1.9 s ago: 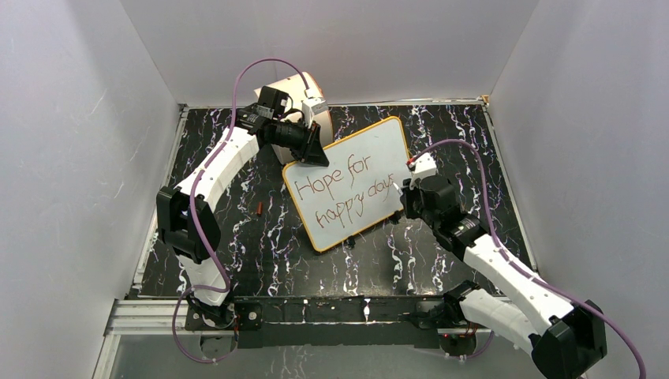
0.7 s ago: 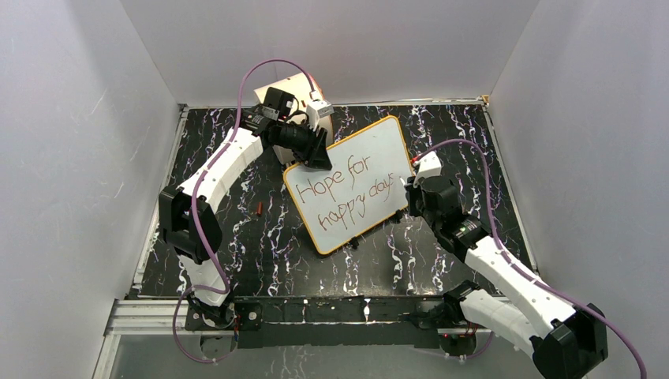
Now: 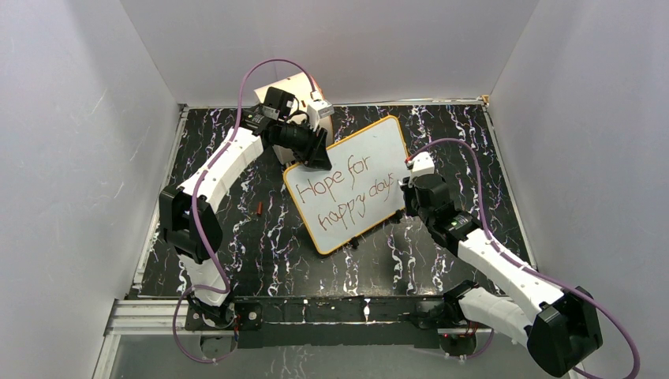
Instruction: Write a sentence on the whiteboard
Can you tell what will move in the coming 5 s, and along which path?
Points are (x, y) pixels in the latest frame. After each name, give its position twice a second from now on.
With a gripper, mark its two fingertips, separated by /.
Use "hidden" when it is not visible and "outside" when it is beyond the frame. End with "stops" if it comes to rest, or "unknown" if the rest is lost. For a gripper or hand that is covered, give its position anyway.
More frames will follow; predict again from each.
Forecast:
white marker pen: (407, 192) (412, 193) (424, 194) (434, 195) (436, 198) (436, 199) (436, 199) (436, 200) (431, 200) (416, 200) (394, 199)
robot's left gripper: (327, 163)/(332, 167) (326, 162)/(333, 168) (314, 144)/(330, 155) (261, 161)/(287, 164) (241, 191)/(264, 189) (251, 206)/(264, 204) (256, 210)/(264, 210) (258, 209)/(262, 209) (258, 211)/(261, 210) (256, 196)/(259, 196) (253, 166)/(255, 168)
robot's right gripper: (406, 195)/(409, 194) (409, 194)/(412, 193) (421, 191)/(424, 190) (431, 195)/(435, 195) (434, 198)/(437, 197) (434, 200)/(437, 199) (434, 200)/(438, 200) (434, 200)/(438, 200) (432, 201)/(435, 200) (418, 201)/(421, 200) (395, 200)/(397, 199)

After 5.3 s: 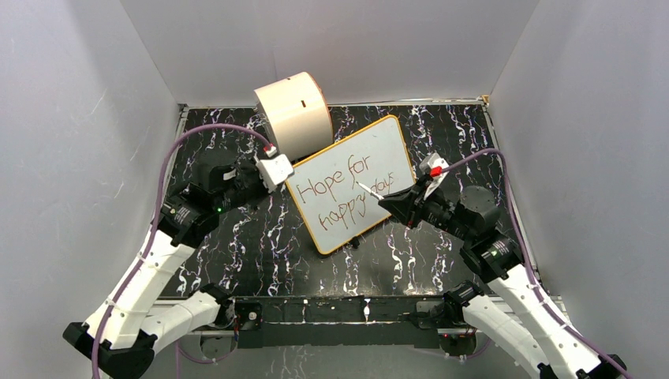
white marker pen: (380, 198) (363, 200) (357, 201) stops
robot's left gripper: (277, 178)/(279, 181) (297, 188)/(298, 192) (307, 191)/(307, 194) (310, 193)/(310, 196) (312, 194)/(312, 198) stops
robot's right gripper: (379, 199)/(381, 197) (363, 201)/(364, 199) (353, 200)/(354, 198) stops

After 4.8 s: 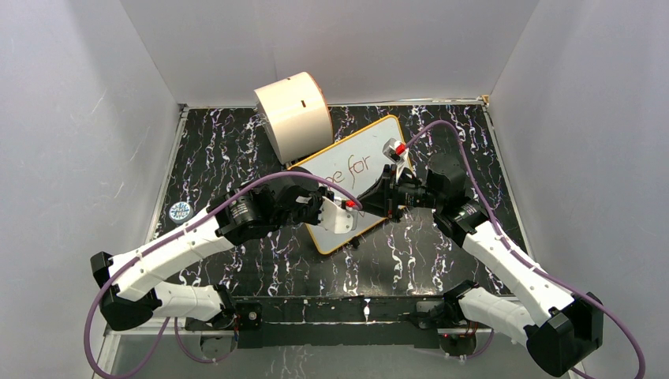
white marker pen: (356, 204) (356, 204) (356, 204) (357, 204) (357, 203) (359, 198) (382, 177) (423, 183) (435, 220) (434, 233) (436, 233)
red marker cap: hidden hidden hidden hidden hidden hidden (368, 164) (416, 161) hidden hidden hidden
robot's left gripper: (314, 190)/(314, 193) (316, 193)/(315, 196) (320, 195)/(319, 199) (327, 198)/(326, 202) (329, 200)/(329, 202) (354, 207)/(354, 208) (315, 155)/(329, 180) (239, 137)/(274, 146) (214, 166)/(246, 163) (212, 174)/(243, 171) (211, 193)/(240, 190)
robot's right gripper: (352, 203)/(353, 201) (351, 204)/(352, 202) (350, 205)/(351, 203) (349, 205)/(349, 203) (348, 205)/(348, 203) (348, 200)/(349, 199) (383, 176)/(385, 175) (428, 186)/(431, 186) (437, 217)/(439, 218) (434, 226)/(438, 229) (433, 215)/(453, 229)

